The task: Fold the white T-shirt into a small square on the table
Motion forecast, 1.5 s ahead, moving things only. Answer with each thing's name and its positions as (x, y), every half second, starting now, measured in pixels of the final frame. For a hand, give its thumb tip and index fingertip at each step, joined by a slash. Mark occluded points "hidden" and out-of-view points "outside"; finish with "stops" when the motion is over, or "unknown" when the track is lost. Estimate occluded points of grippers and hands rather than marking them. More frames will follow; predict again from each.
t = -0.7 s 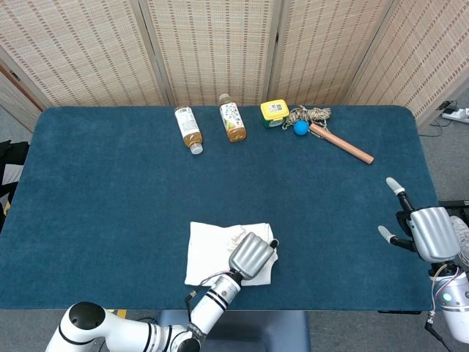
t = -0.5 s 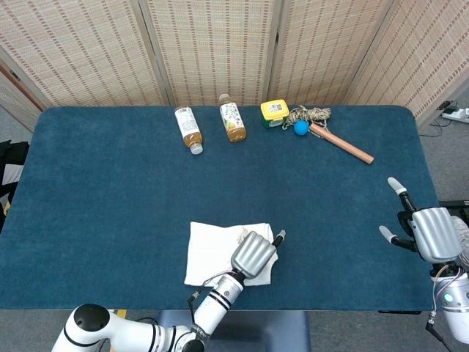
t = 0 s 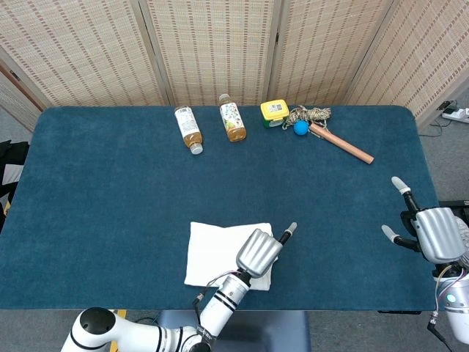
left robot hand: (295, 224)/(270, 241) (270, 207)/(249, 227) (177, 217)/(168, 195) (122, 223)/(119, 176)
right robot hand: (383, 227)/(394, 178) (385, 225)/(396, 177) (390, 232)/(391, 191) (392, 235)/(388, 199)

